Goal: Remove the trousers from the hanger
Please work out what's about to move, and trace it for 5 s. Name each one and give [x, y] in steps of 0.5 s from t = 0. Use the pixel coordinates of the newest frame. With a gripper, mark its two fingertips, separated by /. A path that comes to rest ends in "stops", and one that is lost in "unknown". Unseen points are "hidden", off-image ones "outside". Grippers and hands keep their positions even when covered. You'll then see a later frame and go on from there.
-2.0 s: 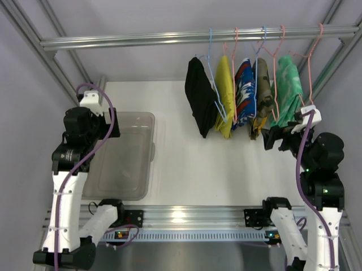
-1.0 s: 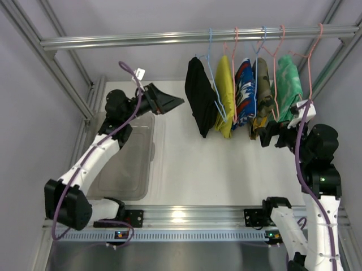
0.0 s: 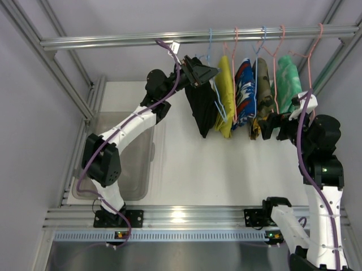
black trousers: [201, 97] [201, 95] [201, 86] [192, 88] [166, 102] [157, 112] [158, 112] [157, 109] [155, 106] [160, 106] [157, 115]
light blue wire hanger: [212, 79] [212, 77] [207, 74] [194, 78] [168, 87] [159, 92] [159, 91] [157, 89] [156, 81] [158, 76] [156, 76]
robot's left gripper: [218, 70]/[220, 69] [220, 72]/[221, 72] [221, 73]/[221, 73] [201, 79]/[201, 79] [173, 83]/[173, 83] [166, 86]/[166, 86] [167, 85]/[167, 85] [167, 82]/[167, 82] [141, 87]/[155, 87] [136, 126]/[153, 143] [146, 135]/[158, 153]
robot's right gripper: [260, 120]/[283, 115] [260, 120]/[283, 115] [259, 120]/[283, 115] [253, 114]/[274, 106] [212, 105]/[222, 97] [171, 108]/[177, 100] [156, 107]/[158, 103] [153, 107]/[153, 106] [156, 101]/[156, 101] [159, 89]/[159, 89] [160, 85]/[160, 85]

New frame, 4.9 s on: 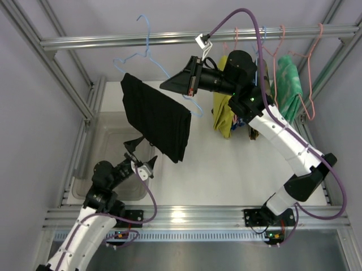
black trousers: [156, 115] [162, 114] [160, 118] [159, 118] [157, 118] [157, 121] [159, 121] [160, 120] [161, 119] [159, 122] [159, 125]
light blue wire hanger: [156, 76] [157, 77] [156, 78] [156, 79] [156, 81] [156, 81] [156, 81] [156, 81] [156, 81] [156, 82] [157, 87]
robot's left gripper: [145, 137]/[157, 155] [152, 127]/[164, 144] [164, 131]/[174, 145] [156, 125]/[170, 137] [162, 127]/[162, 127] [162, 140]/[166, 147] [163, 138]/[169, 150] [164, 139]/[171, 156] [165, 136]/[173, 153] [166, 133]/[174, 145] [160, 141]/[160, 141]
robot's right gripper: [160, 85]/[160, 85] [160, 85]/[160, 85] [160, 85]/[160, 85] [160, 85]/[160, 85] [159, 87]/[159, 87] [159, 88]/[160, 88] [159, 88]/[160, 88] [159, 88]/[160, 88] [159, 88]/[160, 88] [159, 88]/[159, 88] [160, 93]/[160, 93]

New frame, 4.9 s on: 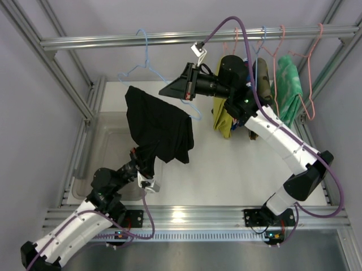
black trousers: [159, 124] [156, 128] [130, 109] [95, 92] [58, 100] [70, 125] [106, 115] [92, 139] [106, 153] [113, 159] [114, 161]
light blue wire hanger: [157, 86] [161, 97] [160, 112] [164, 122] [177, 123] [179, 122] [183, 115] [184, 114] [185, 114] [187, 113] [189, 112]
robot's left gripper: [161, 141]/[161, 141] [139, 106]/[139, 106] [103, 58]/[103, 58] [45, 23]/[45, 23] outside [61, 65]/[61, 65] [68, 79]/[68, 79] [74, 87]/[74, 87] [103, 122]/[103, 122] [93, 126]/[93, 126] [103, 153]/[118, 158]
robot's right gripper: [159, 92]/[160, 92] [164, 102]/[164, 102] [171, 110]/[171, 110] [176, 124]/[176, 124] [182, 129]/[183, 129] [185, 125]/[185, 125] [189, 121]/[189, 121] [189, 120]/[189, 120] [191, 119]/[191, 119] [192, 118]/[192, 118] [194, 118]/[194, 118]

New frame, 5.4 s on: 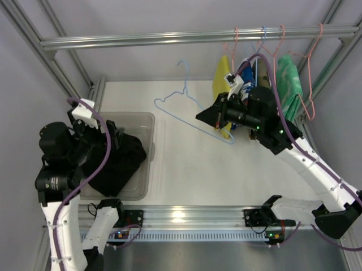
light blue wire hanger: [192, 110] [191, 111] [181, 115] [175, 114] [173, 112] [175, 104] [158, 104] [117, 98] [85, 90] [74, 82] [74, 76]
robot's left gripper: [100, 121]/[123, 127] [129, 127]/[141, 126] [136, 115]/[144, 113] [156, 115]/[165, 112] [165, 110]/[173, 107] [172, 106]/[172, 106] [154, 108]/[155, 108] [113, 102]/[113, 102] [74, 83]/[74, 83] [71, 77]/[71, 77] [69, 72]/[70, 72]
robot's right gripper: [197, 116]/[197, 116] [189, 120]/[190, 120] [177, 124]/[178, 124] [172, 122]/[172, 121] [170, 120]/[170, 120] [166, 123]/[166, 122] [157, 125]/[179, 113] [179, 110]/[199, 100] [184, 111]/[204, 101] [191, 116]/[210, 106] [192, 116]/[210, 106]

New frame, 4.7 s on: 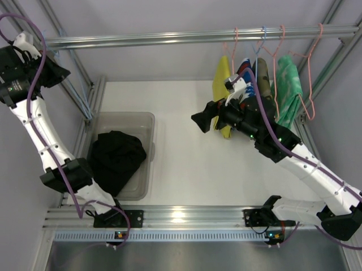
robot's left gripper: [68, 72]/[68, 72] [71, 71]/[72, 70] [70, 70]/[72, 70] [60, 77]/[79, 68] [57, 95]/[87, 95] [129, 102]/[145, 114] [200, 106]/[211, 113] [228, 87]/[238, 87] [237, 82]/[243, 83] [244, 91]/[246, 91] [244, 91]/[244, 91]
robot's right gripper: [192, 116]/[211, 106] [193, 115]/[211, 106] [193, 115]/[210, 106] [193, 116]/[210, 107] [211, 111]/[230, 102] [239, 103]/[260, 99] [241, 106]/[262, 101] [252, 107]/[275, 104] [250, 108]/[272, 106] stops

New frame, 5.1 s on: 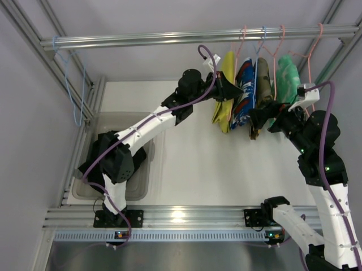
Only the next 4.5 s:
yellow trousers: [225, 94] [218, 90] [207, 104] [203, 110] [203, 112] [202, 115] [205, 112] [207, 107] stops
pink wire hanger: [234, 74] [227, 71] [212, 86] [206, 93] [204, 95] [204, 97] [208, 91] [212, 79] stops
robot's left gripper: [243, 91]/[243, 91] [235, 84]/[235, 84] [217, 104]/[217, 104] [212, 112]/[212, 112] [211, 113]/[212, 113] [185, 94]/[197, 100] [155, 121]/[170, 139] [168, 130]/[181, 149] [182, 126]/[195, 144] [184, 117]/[200, 134]
robot's right gripper: [250, 109]/[271, 107] [245, 109]/[265, 107] [231, 96]/[241, 93] [201, 98]/[206, 97] [197, 90]/[198, 91] [198, 94]/[198, 94] [202, 84]/[202, 84] [207, 70]/[207, 70] stops

